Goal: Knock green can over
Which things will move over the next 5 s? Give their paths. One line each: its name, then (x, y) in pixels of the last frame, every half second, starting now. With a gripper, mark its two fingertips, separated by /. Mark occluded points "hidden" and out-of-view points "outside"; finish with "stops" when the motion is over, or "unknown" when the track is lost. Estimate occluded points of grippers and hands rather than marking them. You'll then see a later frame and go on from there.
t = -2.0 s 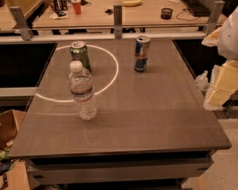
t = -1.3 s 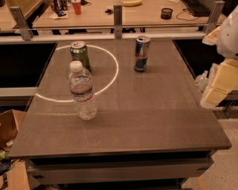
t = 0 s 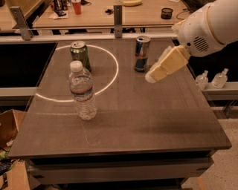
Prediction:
robot gripper with yellow fingers: (148, 79)/(173, 28) (125, 72)/(148, 26) (113, 70)/(137, 27) (108, 70)/(133, 28) (93, 69)/(118, 29) (77, 68)/(107, 30) (66, 69)/(100, 37) (63, 73)/(97, 44) (62, 75)/(94, 47) (62, 74)/(96, 47) (61, 71)/(97, 47)

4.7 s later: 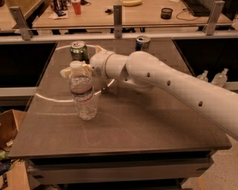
green soda can: (81, 57) (81, 57) (81, 57) (81, 57) (80, 57) (79, 54) (80, 41) (83, 23) (85, 15) (84, 13) (87, 16)
robot gripper with yellow fingers: (62, 73)/(96, 47) (61, 70)/(97, 46) (59, 70)/(96, 45) (60, 67)/(93, 46) (66, 60)/(87, 47) (67, 56)/(86, 43) (67, 43)/(86, 29) (71, 27)/(90, 9) (76, 24)/(91, 2) (80, 27)/(88, 3) (88, 30)/(82, 5)

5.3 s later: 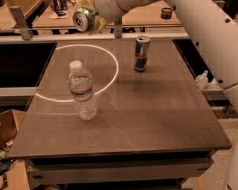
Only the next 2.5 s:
green soda can: (88, 18) (90, 41) (91, 65) (91, 72) (92, 76) (92, 78)
robot gripper with yellow fingers: (92, 32)/(79, 7) (97, 53)/(80, 33) (102, 74)/(80, 59) (101, 82)/(82, 66) (101, 87)/(83, 71) (101, 88)/(83, 72)

